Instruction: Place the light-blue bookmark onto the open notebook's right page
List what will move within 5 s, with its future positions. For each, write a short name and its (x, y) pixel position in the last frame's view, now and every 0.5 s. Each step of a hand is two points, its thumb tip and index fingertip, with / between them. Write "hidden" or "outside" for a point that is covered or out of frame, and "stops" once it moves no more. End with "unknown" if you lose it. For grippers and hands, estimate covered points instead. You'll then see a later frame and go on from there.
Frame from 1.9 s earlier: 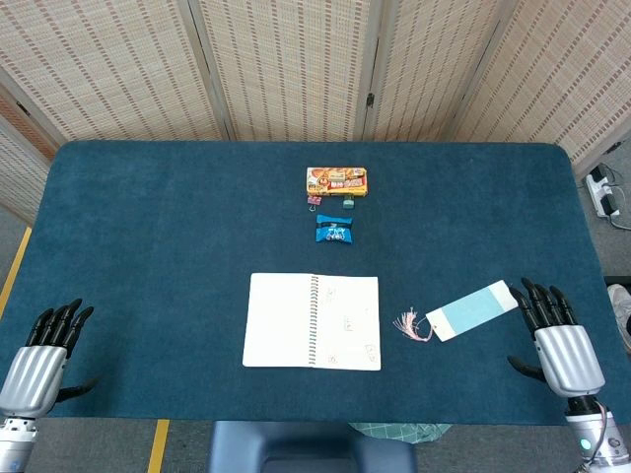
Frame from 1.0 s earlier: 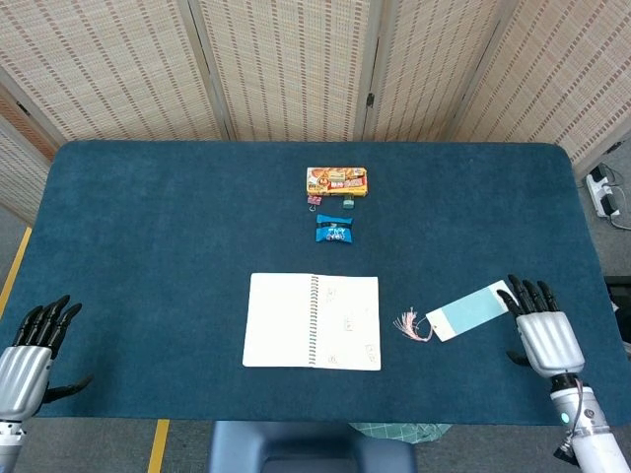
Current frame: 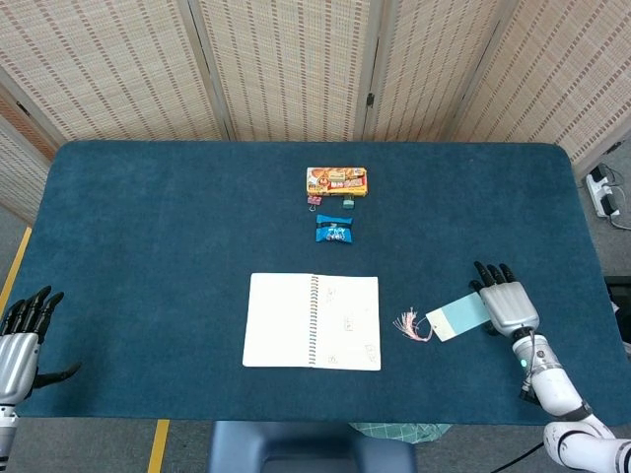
light-blue bookmark with pink tassel: (471, 310) (471, 310) (471, 310) (471, 310) (469, 308) (457, 298) (396, 294) (358, 334) (357, 345) (352, 333) (343, 323)
right robot hand: (484, 326)/(470, 283) (473, 330)/(457, 288) (471, 331)/(455, 291) (471, 331)/(456, 291) (469, 329)/(454, 290) (460, 318)/(442, 280) (397, 309)/(376, 283) (355, 341)/(336, 324) (355, 353)/(334, 342) (350, 342)/(330, 335) (341, 334)/(321, 327)

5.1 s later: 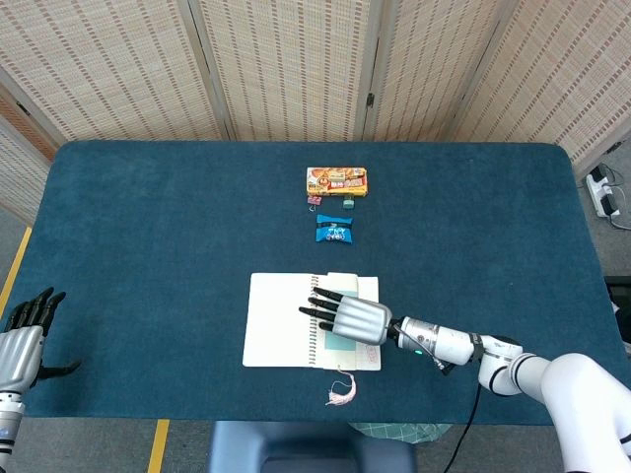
right robot hand: (339, 332)/(319, 325) (337, 329)/(317, 322) (337, 329)/(317, 322) (337, 330)/(317, 324) (339, 328)/(317, 321) (347, 326)/(308, 312) (374, 309)/(342, 270) (378, 295)/(361, 261) (367, 292)/(353, 267) (363, 295)/(349, 268) (359, 298)/(344, 270)

